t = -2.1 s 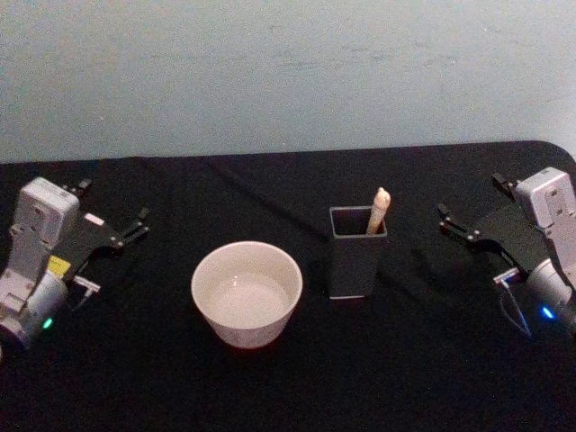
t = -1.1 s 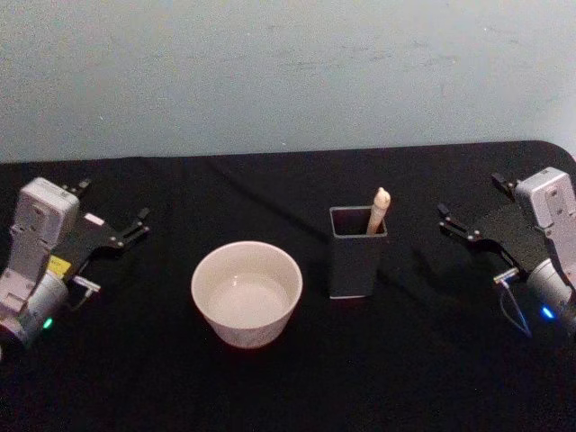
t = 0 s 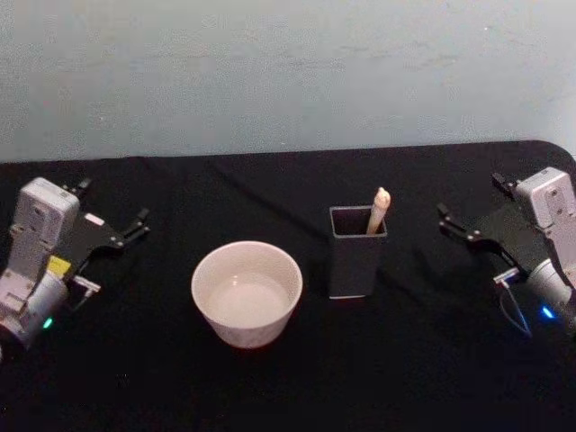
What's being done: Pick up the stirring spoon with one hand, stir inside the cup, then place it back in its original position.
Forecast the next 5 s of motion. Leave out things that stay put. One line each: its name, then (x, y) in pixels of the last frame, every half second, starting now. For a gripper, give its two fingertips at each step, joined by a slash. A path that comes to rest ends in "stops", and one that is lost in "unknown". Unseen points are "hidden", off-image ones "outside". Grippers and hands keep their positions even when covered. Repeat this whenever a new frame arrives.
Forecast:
metal spoon with beige handle: (368, 236) (368, 236) (368, 236) (368, 236) (368, 236) (368, 236) (368, 236) (369, 236) (368, 212) (364, 172) (345, 139)
robot's right gripper: (445, 209)/(497, 180) (441, 208)/(493, 178) (404, 217)/(452, 189) (369, 220)/(414, 195) (354, 210)/(400, 188) (354, 210)/(399, 188) (363, 205)/(389, 192) (373, 202)/(383, 197) (370, 182)/(380, 176) (385, 122)/(396, 116) (358, 98)/(368, 91)

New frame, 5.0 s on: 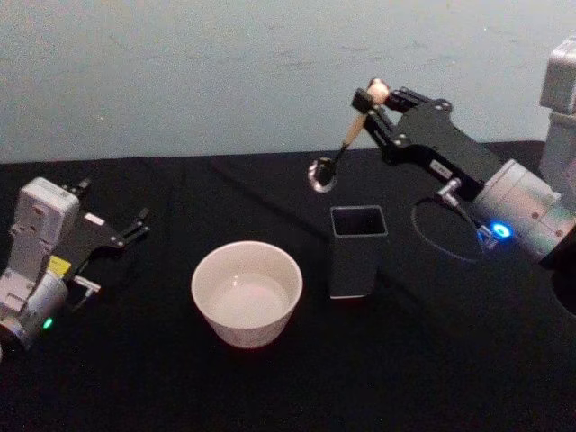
metal spoon with beige handle: (349, 136) (298, 183) (269, 224) (259, 238) (254, 245) (271, 249) (264, 278) (266, 268) (267, 256) (272, 249) (267, 271)
robot's right gripper: (361, 97)/(371, 89) (300, 150)/(308, 140) (268, 198)/(276, 187) (254, 210)/(262, 199) (246, 218)/(254, 207) (263, 221)/(270, 210) (262, 248)/(269, 235) (236, 239)/(243, 227) (248, 218)/(256, 207) (265, 218)/(273, 208) (266, 248)/(273, 236)

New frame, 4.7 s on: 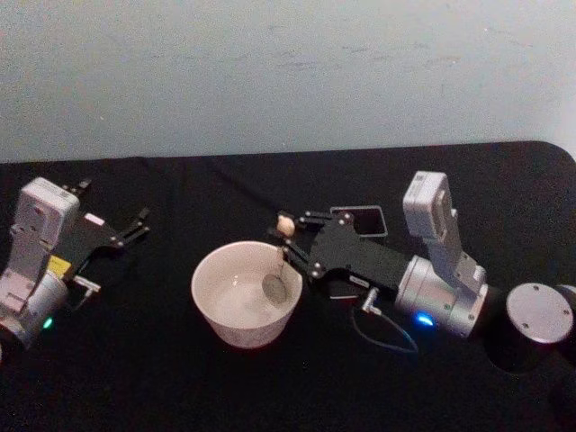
metal spoon with beige handle: (280, 259) (256, 282) (247, 248) (264, 249) (276, 256) (260, 277) (239, 266) (251, 250) (256, 245) (249, 256) (242, 267)
robot's right gripper: (274, 231)/(281, 220) (250, 254)/(257, 242) (240, 220)/(247, 209) (259, 212)/(267, 202) (274, 226)/(282, 215) (254, 252)/(261, 240) (229, 231)/(237, 220) (245, 207)/(254, 197) (257, 209)/(265, 200) (267, 228)/(275, 217) (244, 251)/(252, 240)

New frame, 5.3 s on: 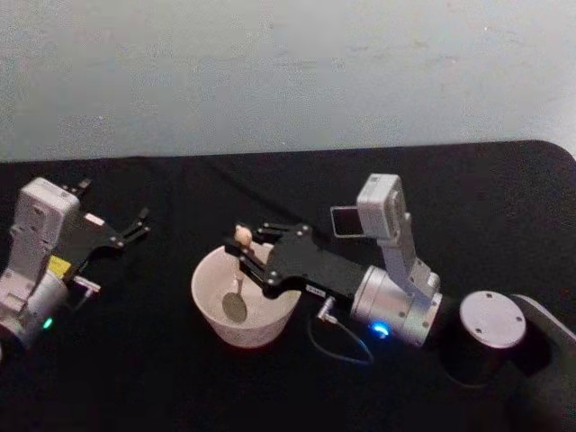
metal spoon with beige handle: (239, 274) (256, 250) (262, 252) (265, 225) (277, 197) (321, 159) (368, 165) (365, 190) (361, 216) (361, 226) (363, 230)
robot's right gripper: (231, 241)/(239, 231) (248, 218)/(257, 208) (255, 219)/(264, 210) (259, 198)/(268, 188) (268, 168)/(277, 156) (325, 124)/(334, 113) (371, 127)/(381, 117) (373, 155)/(382, 146) (358, 181)/(367, 173) (359, 190)/(368, 183) (362, 196)/(371, 189)

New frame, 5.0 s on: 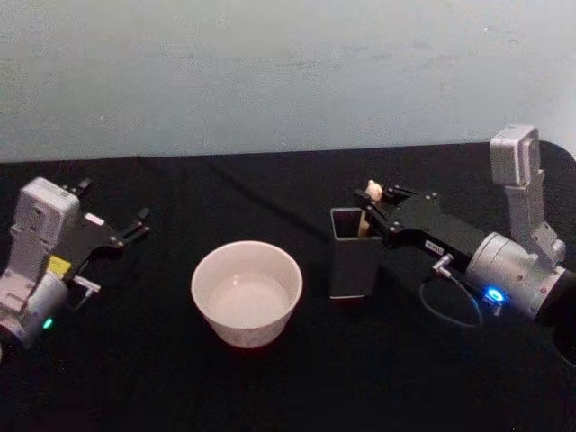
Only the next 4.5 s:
robot's right gripper: (362, 196)/(371, 189) (363, 200)/(372, 194) (364, 202)/(373, 196) (357, 205)/(376, 192) (348, 211)/(385, 186) (387, 130)/(436, 108) (410, 195)/(459, 176) (406, 219)/(454, 201) stops

